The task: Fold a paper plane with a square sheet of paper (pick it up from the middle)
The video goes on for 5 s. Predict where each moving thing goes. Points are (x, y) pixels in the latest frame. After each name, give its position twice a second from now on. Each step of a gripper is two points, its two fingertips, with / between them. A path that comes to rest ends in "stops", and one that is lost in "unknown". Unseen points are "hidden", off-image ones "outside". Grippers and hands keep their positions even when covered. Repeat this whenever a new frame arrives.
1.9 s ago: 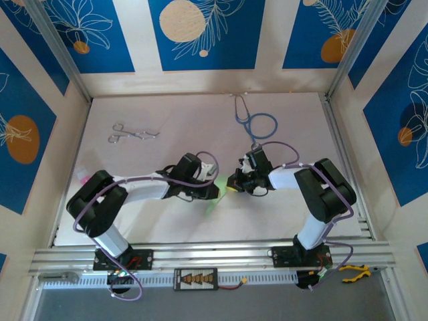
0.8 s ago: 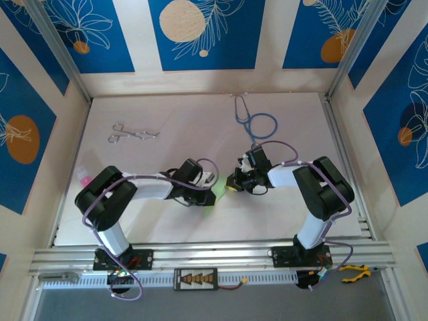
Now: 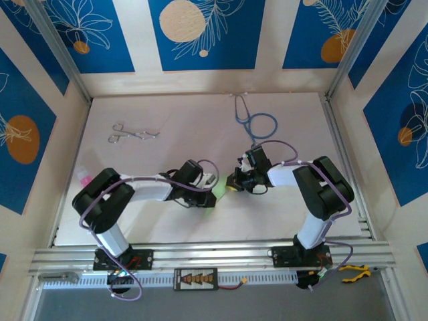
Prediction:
robot's left gripper: (215, 206)/(216, 206) (207, 214)/(207, 214) (199, 220)/(199, 220) (219, 192)/(219, 192) (220, 195)/(220, 195) (220, 195)/(220, 195) (221, 195)/(221, 195) (221, 195)/(221, 195) (222, 192)/(222, 192) (211, 187)/(215, 187) (208, 195)/(212, 194)
robot's right gripper: (227, 185)/(227, 185) (227, 185)/(228, 185) (228, 185)/(228, 185) (228, 184)/(228, 184) (229, 183)/(229, 183) (224, 187)/(224, 187) (239, 174)/(239, 175) (238, 170)/(239, 171) (233, 180)/(234, 181) (231, 182)/(232, 183) (229, 188)/(231, 189)

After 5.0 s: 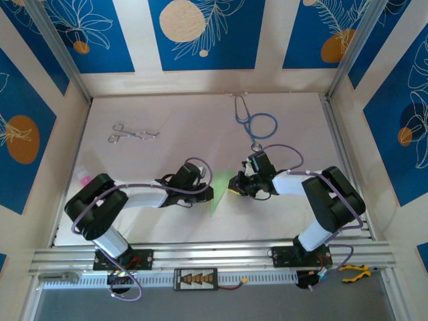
robot's left gripper: (208, 195)/(212, 194) (210, 197)/(214, 196) (214, 195)/(218, 194) (220, 193)/(220, 193) (217, 190)/(217, 190) (215, 189)/(215, 189) (210, 190)/(214, 189) (210, 189)/(215, 189) (210, 190)/(215, 190) (211, 193)/(216, 192) (213, 193)/(217, 193)
robot's right gripper: (229, 188)/(231, 189) (228, 189)/(230, 190) (226, 189)/(228, 190) (226, 189)/(228, 190) (225, 182)/(230, 184) (220, 183)/(224, 185) (224, 187)/(225, 187) stops

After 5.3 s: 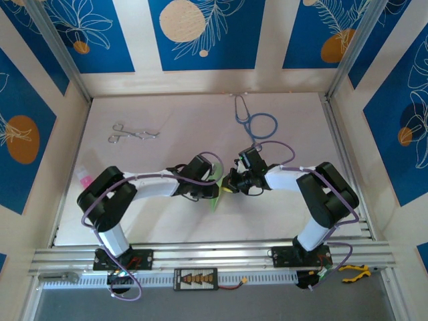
green paper plane: (217, 183) (217, 183) (216, 183) (210, 179) (206, 176) (207, 176) (209, 177) (212, 178) (209, 175) (205, 175) (205, 176)
robot's left gripper: (214, 194)/(217, 194) (214, 195)/(215, 195) (214, 194)/(214, 194) (202, 189)/(202, 189) (204, 189)/(204, 189) (203, 189)/(206, 189) (203, 189)/(209, 190) (202, 188)/(210, 189) (200, 186)/(210, 186) (200, 181)/(211, 181) (179, 160)/(198, 160)
robot's right gripper: (223, 186)/(223, 186) (223, 186)/(223, 186) (223, 186)/(225, 187) (231, 183)/(235, 186) (230, 183)/(234, 186) (230, 183)/(234, 186) (231, 183)/(235, 186) (234, 181)/(238, 184) (239, 177)/(243, 181) (241, 176)/(245, 179) (257, 163)/(267, 167)

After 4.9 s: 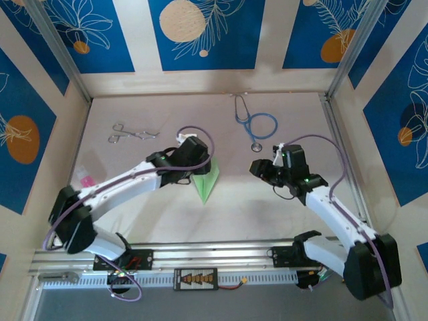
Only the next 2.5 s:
robot's left gripper: (187, 163)/(205, 162) (135, 165)/(160, 162) (121, 157)/(145, 156) (125, 158)/(148, 158) (128, 153)/(151, 155) (129, 153)/(151, 155)
robot's right gripper: (251, 168)/(259, 171) (277, 162)/(290, 163) (273, 151)/(285, 151) (271, 149)/(292, 149) stops

